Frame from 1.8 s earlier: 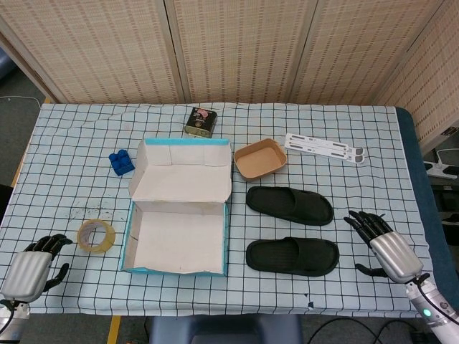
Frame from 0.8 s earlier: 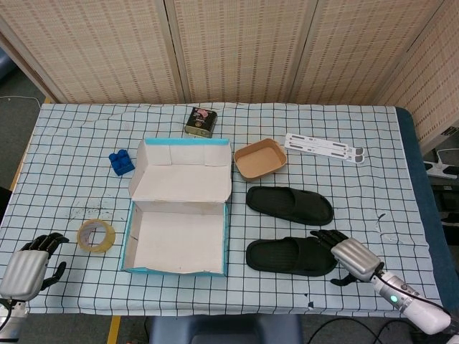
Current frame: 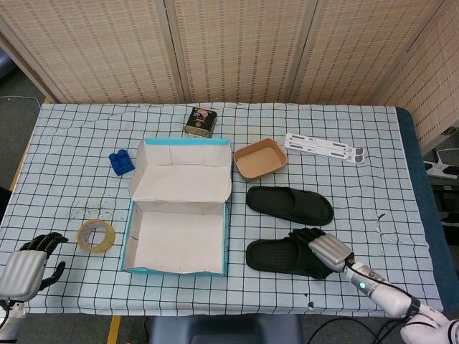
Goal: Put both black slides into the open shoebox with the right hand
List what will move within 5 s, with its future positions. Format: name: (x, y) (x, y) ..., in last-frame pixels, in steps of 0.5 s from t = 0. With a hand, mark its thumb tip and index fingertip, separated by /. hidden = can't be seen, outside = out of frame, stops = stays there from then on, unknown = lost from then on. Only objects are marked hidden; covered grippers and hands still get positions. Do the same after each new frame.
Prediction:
black slide: (293, 257) (291, 255) (294, 245) (297, 243) (273, 244) (211, 250) (174, 253) (166, 243) (172, 239) (182, 242) (192, 241)
open teal and white shoebox: (179, 207) (179, 207) (180, 207) (181, 206) (181, 206) (181, 206) (181, 206) (182, 201) (183, 200) (186, 201) (191, 202)
right robot hand: (313, 276)/(289, 234) (310, 273)/(290, 234) (316, 265)/(297, 226) (321, 265)/(301, 223) (298, 266)/(276, 223) (237, 268)/(213, 227) (198, 270)/(174, 231) (191, 260)/(169, 220) (196, 257)/(175, 217) (204, 258)/(185, 221) (212, 256)/(193, 221)

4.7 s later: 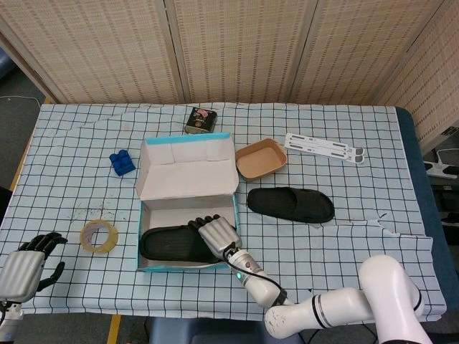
black slide: (186, 244) (196, 239) (194, 234) stops
black slide: (291, 204) (291, 204) (291, 204) (291, 204) (291, 204) (291, 204) (291, 204) (296, 200) (307, 183) (260, 189) (204, 203)
right robot hand: (208, 259)/(189, 224) (214, 254)/(196, 219) (218, 239)/(195, 199) (288, 215)/(270, 167) (314, 221)/(301, 178) (309, 225)/(296, 186) (301, 223)/(290, 186) (305, 218)/(295, 183) (314, 205)/(308, 170) (273, 214)/(260, 180) (219, 228)/(201, 196)

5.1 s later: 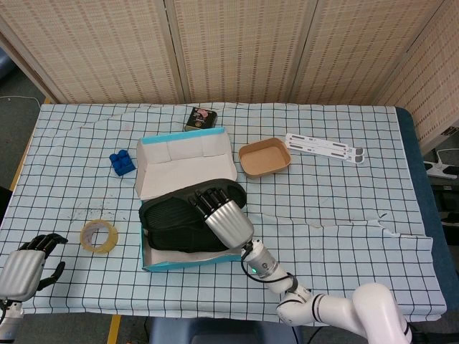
black slide: (194, 234) (194, 238) (194, 241) (195, 238) (196, 244) (199, 247) (199, 247) (199, 247) (199, 247) (202, 245) (207, 242)
black slide: (193, 206) (190, 207) (189, 209) (191, 208) (193, 213) (191, 213) (191, 213) (191, 213) (192, 214) (196, 212) (203, 209)
open teal and white shoebox: (189, 200) (189, 200) (189, 199) (191, 194) (191, 199) (189, 202) (189, 202) (189, 202) (189, 202) (194, 200) (200, 196)
right robot hand: (208, 231)/(189, 199) (203, 228)/(185, 200) (201, 228)/(186, 200) (208, 226)/(194, 199) (212, 231)/(198, 203) (215, 232)/(190, 196) (220, 229)/(197, 192) (201, 233)/(184, 210) (183, 232)/(170, 213) (187, 231)/(172, 214) (195, 233)/(179, 213)

